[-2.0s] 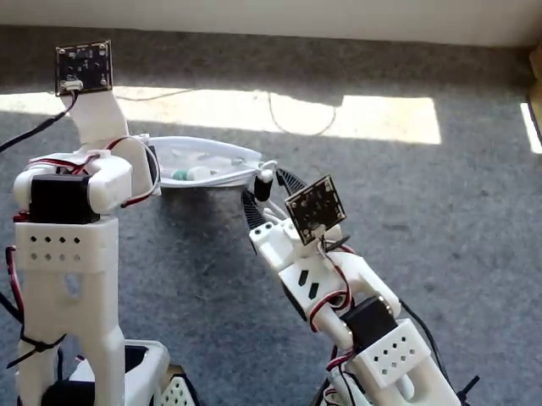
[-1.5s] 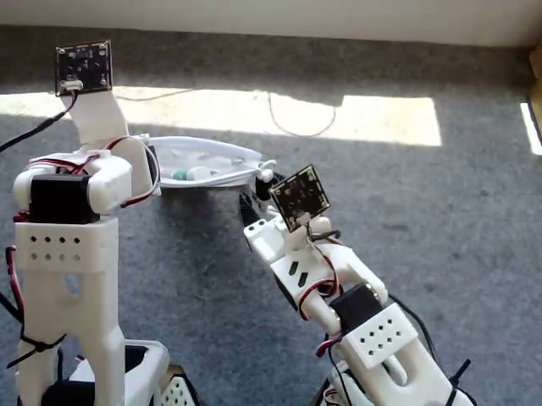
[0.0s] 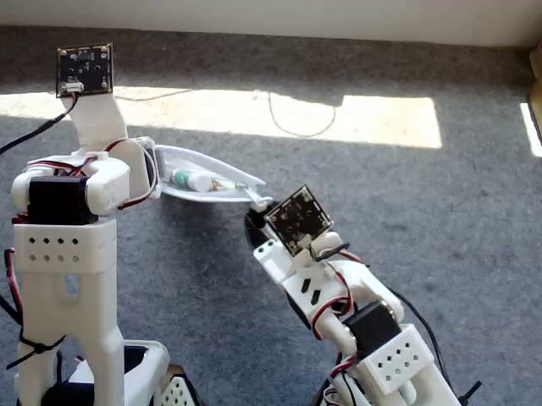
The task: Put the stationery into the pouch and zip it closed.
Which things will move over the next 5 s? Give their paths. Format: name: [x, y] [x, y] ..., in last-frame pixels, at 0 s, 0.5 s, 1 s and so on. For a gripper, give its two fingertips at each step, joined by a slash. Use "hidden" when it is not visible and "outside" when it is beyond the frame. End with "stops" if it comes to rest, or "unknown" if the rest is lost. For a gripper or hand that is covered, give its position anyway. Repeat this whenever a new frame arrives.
translucent zipper pouch: [180, 169] [231, 168] [280, 167] [304, 172] [314, 177] [319, 185] [324, 194] [319, 192] [320, 190] stops
left gripper: [141, 153]/[142, 158] [229, 155]/[228, 159] [307, 161]/[305, 164] [311, 175]/[309, 178] [295, 185]/[294, 188] [296, 190]/[294, 194] [296, 196]/[295, 200] [280, 209]/[280, 212] [265, 191]/[275, 223] [264, 184]/[278, 235] [276, 194]/[289, 243]
right gripper: [250, 211]/[258, 206] [266, 235]/[276, 229] [280, 254]/[291, 247] [284, 254]/[295, 246] [289, 252]/[300, 245] [289, 253]/[300, 245] [289, 253]/[300, 245] [294, 249]/[306, 243] [304, 242]/[316, 238] [309, 240]/[321, 235] [310, 241]/[322, 236]

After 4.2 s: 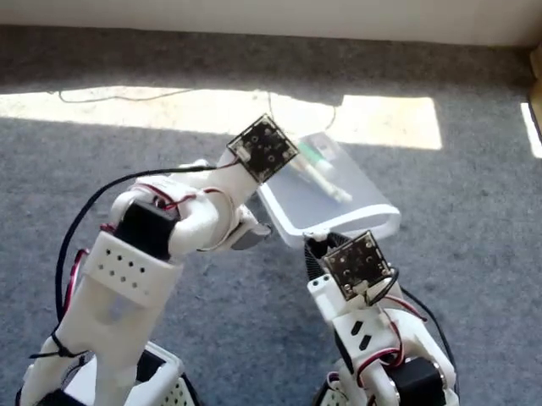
translucent zipper pouch: [321, 189] [322, 188] [324, 187] [323, 183] [322, 178] [318, 177] [302, 184] [279, 193] [260, 202] [254, 197] [252, 188]
left gripper: [257, 178]/[272, 230] [268, 188]/[282, 238] [280, 198]/[293, 246] [293, 206]/[299, 234] [303, 212]/[303, 223] [298, 208]/[299, 218] [274, 213]/[279, 224] [247, 219]/[254, 228] [230, 231]/[236, 239] [225, 225]/[232, 234] [230, 218]/[237, 228]
right gripper: [308, 239]/[320, 235] [310, 241]/[321, 236] [311, 242]/[323, 236] [311, 240]/[323, 235] [317, 235]/[328, 229] [341, 215]/[352, 211] [361, 206]/[374, 201] [372, 200]/[385, 195] [367, 195]/[380, 190] [370, 219]/[419, 211] [373, 233]/[429, 224]

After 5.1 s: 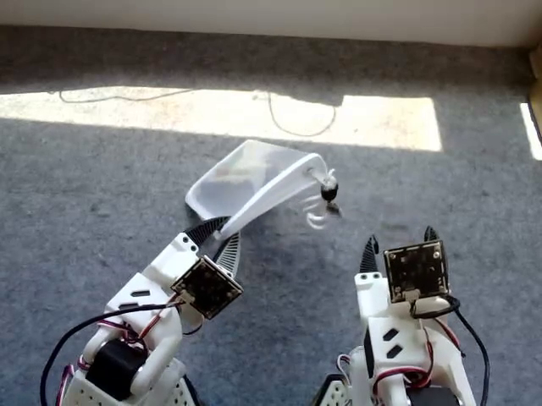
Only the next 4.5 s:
translucent zipper pouch: [252, 186] [257, 206] [255, 228] [254, 236] stops
left gripper: [231, 217]/[238, 227] [213, 229]/[243, 263] [184, 225]/[226, 254] [149, 221]/[183, 236] [143, 221]/[147, 222] [158, 243]/[162, 244] [176, 269]/[180, 271] stops
right gripper: [373, 235]/[429, 226] [373, 235]/[429, 226] [373, 235]/[416, 228] [374, 235]/[391, 231] [374, 235]/[379, 234] [360, 255]/[366, 254] [356, 271]/[362, 271] [355, 277]/[361, 277] [354, 284]/[360, 283] [354, 284]/[360, 283]

